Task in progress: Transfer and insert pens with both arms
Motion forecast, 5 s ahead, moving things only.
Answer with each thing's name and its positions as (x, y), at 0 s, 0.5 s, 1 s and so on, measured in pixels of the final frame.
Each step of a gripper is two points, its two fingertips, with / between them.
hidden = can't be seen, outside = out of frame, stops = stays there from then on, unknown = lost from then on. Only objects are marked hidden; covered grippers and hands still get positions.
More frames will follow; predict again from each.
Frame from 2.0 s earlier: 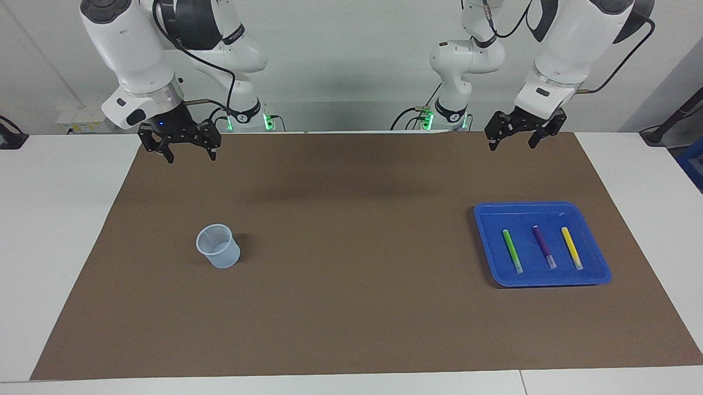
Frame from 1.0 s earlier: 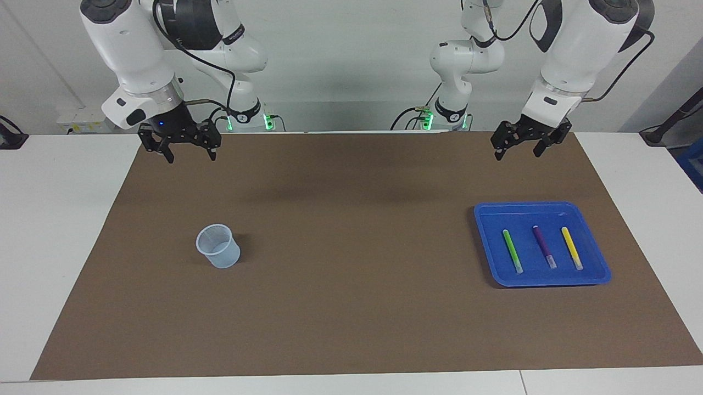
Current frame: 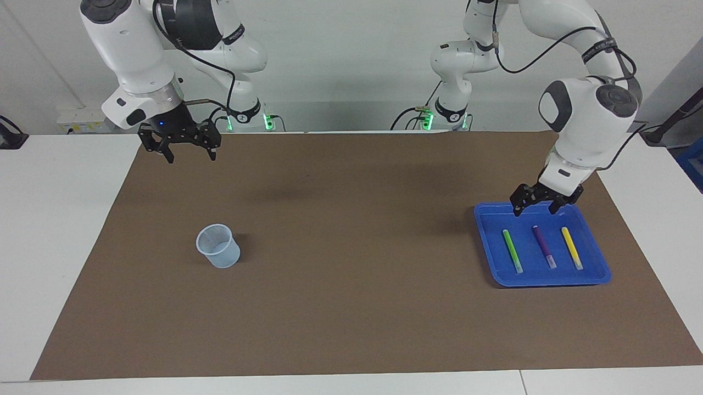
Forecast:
green pen: (512, 251) (512, 251) (512, 251) (513, 251) (515, 250) (517, 245) (488, 236) (432, 221) (367, 198) (317, 183) (299, 183)
robot's left gripper: (518, 213)/(551, 211) (509, 244)/(541, 243) (506, 255)/(534, 253) (505, 256)/(526, 255) (510, 257)/(515, 257) (521, 250)/(527, 250) (489, 242)/(494, 240) (436, 229)/(439, 225) (366, 206)/(368, 201) (319, 189)/(320, 184) (301, 190)/(301, 186)
robot's right gripper: (173, 159)/(212, 157) (173, 160)/(212, 157) (175, 160)/(213, 158) (176, 161)/(214, 158) (176, 160)/(215, 158) (177, 160)/(215, 157) (177, 159)/(215, 157) (196, 161)/(231, 156) (232, 174)/(260, 166) (250, 175)/(274, 163) (267, 173)/(286, 162)

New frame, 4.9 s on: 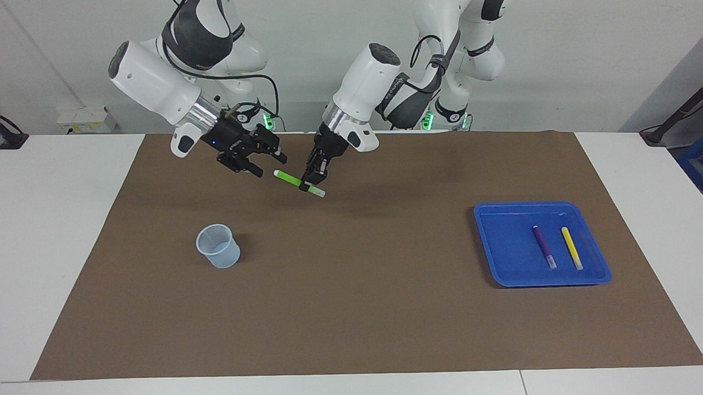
green pen: (300, 183) (298, 183) (297, 182) (297, 182) (295, 183) (288, 185) (267, 187) (229, 191) (200, 210) (203, 225) (203, 227)
robot's left gripper: (302, 190)/(302, 186) (300, 190)/(300, 186) (299, 189)/(298, 185) (297, 188)/(297, 184) (297, 189)/(297, 185) (299, 193)/(298, 176) (339, 211)/(331, 188) (370, 223)/(356, 200) (416, 240)/(401, 216) (487, 247)/(486, 225) (527, 234)/(548, 222)
robot's right gripper: (260, 173)/(283, 160) (273, 172)/(283, 166) (275, 176)/(286, 170) (276, 177)/(284, 173) (279, 176)/(285, 173) (274, 178)/(279, 176) (259, 178)/(265, 176) (221, 181)/(228, 179) (188, 199)/(195, 197) (196, 220)/(203, 217) (193, 220)/(200, 218)

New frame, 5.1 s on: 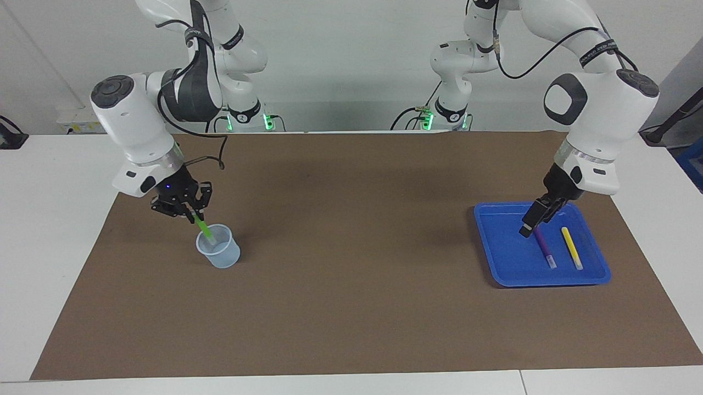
green pen: (203, 227) (211, 237) (215, 242) stops
purple pen: (544, 247) (544, 247) (544, 247) (544, 247) (543, 247) (542, 247) (541, 248) (535, 248) (506, 244) (455, 232) (401, 218)
robot's left gripper: (527, 233)/(550, 222) (545, 229)/(578, 224) (551, 246)/(584, 244) (541, 251)/(571, 248) (535, 252)/(562, 249) (535, 252)/(552, 251) (539, 252)/(544, 252) (543, 252)/(549, 252) (506, 251)/(510, 249) (456, 239)/(459, 235) (403, 226)/(405, 221)
robot's right gripper: (193, 222)/(200, 220) (186, 231)/(208, 224) (161, 208)/(199, 199) (145, 169)/(186, 161) (148, 171)/(189, 163) (150, 167)/(190, 159) (148, 167)/(187, 159) (148, 163)/(187, 155) (144, 162)/(183, 154) (159, 165)/(196, 154) (195, 172)/(225, 162)

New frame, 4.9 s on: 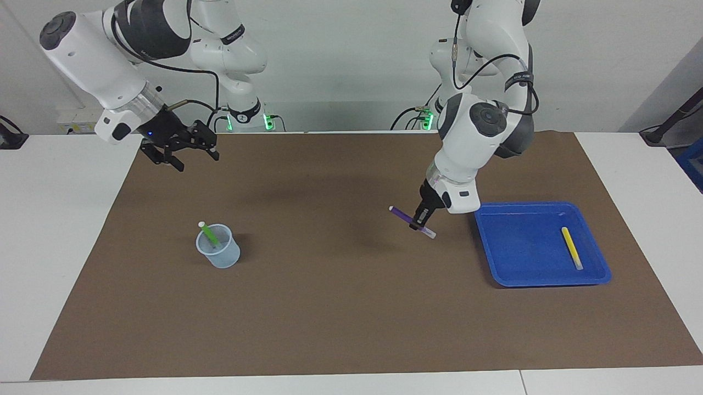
purple pen: (412, 222) (369, 206) (333, 194) (310, 189) (303, 192) stops
robot's left gripper: (412, 228)/(415, 224) (369, 210)/(370, 205) (331, 199)/(331, 195) (308, 194)/(308, 190) (306, 200)/(306, 196) stops
robot's right gripper: (185, 168)/(217, 158) (234, 181)/(261, 167) (265, 189)/(290, 173) (274, 194)/(298, 178) (279, 194)/(297, 182) (277, 194)/(295, 182) (281, 193)/(295, 185) (280, 194)/(295, 184) (283, 193)/(293, 187) stops

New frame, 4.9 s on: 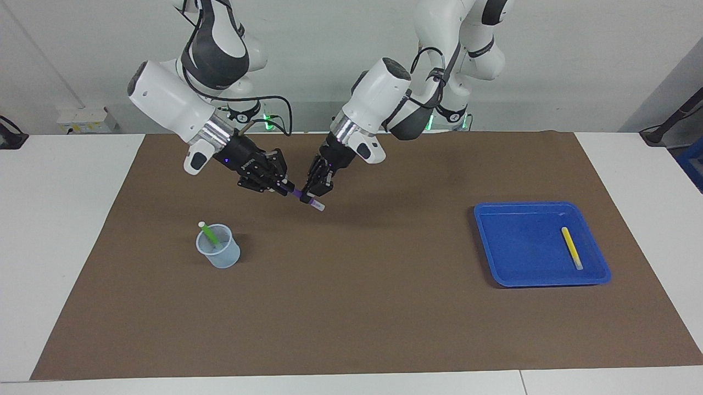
purple pen: (301, 195) (295, 197) (251, 207) (207, 217) (209, 238) (211, 248) stops
robot's left gripper: (303, 202)/(302, 198) (317, 210)/(315, 197) (347, 210)/(346, 196) (409, 220)/(413, 207) (456, 227)/(464, 216) (507, 231)/(526, 218) (538, 232)/(567, 226) (552, 240)/(584, 237) (556, 250)/(587, 248) (556, 254)/(587, 253) (555, 255)/(586, 254)
robot's right gripper: (287, 192)/(292, 189) (277, 194)/(283, 190) (231, 202)/(239, 200) (192, 215)/(200, 213) (198, 227)/(206, 225) (187, 231)/(219, 224) (147, 188)/(188, 181) (150, 174)/(191, 166) (155, 174)/(195, 167) stops

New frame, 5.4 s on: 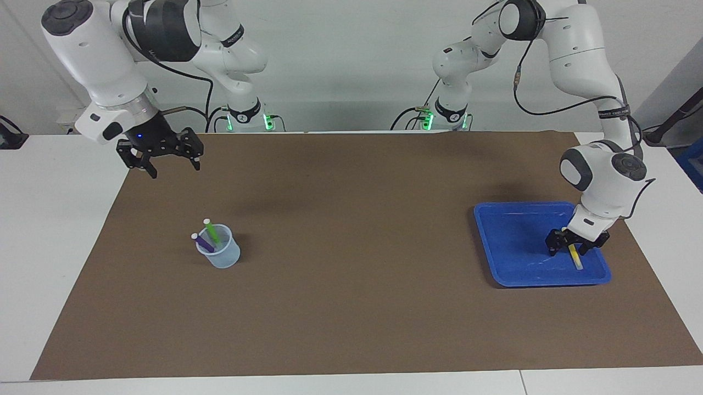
yellow pen: (571, 248) (571, 248) (564, 248) (560, 249) (557, 249) (521, 252) (465, 239) (407, 222) (369, 214) (322, 195) (301, 192)
robot's left gripper: (554, 255)/(581, 254) (555, 256)/(576, 255) (559, 256)/(571, 255) (560, 256)/(566, 256) (558, 258)/(563, 257) (523, 260)/(527, 259) (471, 248)/(474, 245) (413, 231)/(415, 226) (360, 217)/(360, 212) (323, 200)/(323, 196) (308, 199)/(307, 195)
robot's right gripper: (157, 174)/(196, 167) (157, 174)/(196, 167) (157, 174)/(196, 167) (157, 174)/(196, 167) (157, 174)/(196, 167) (157, 174)/(196, 167) (159, 173)/(198, 166) (182, 172)/(217, 163) (225, 176)/(252, 161) (265, 184)/(290, 166) (266, 191)/(289, 173)

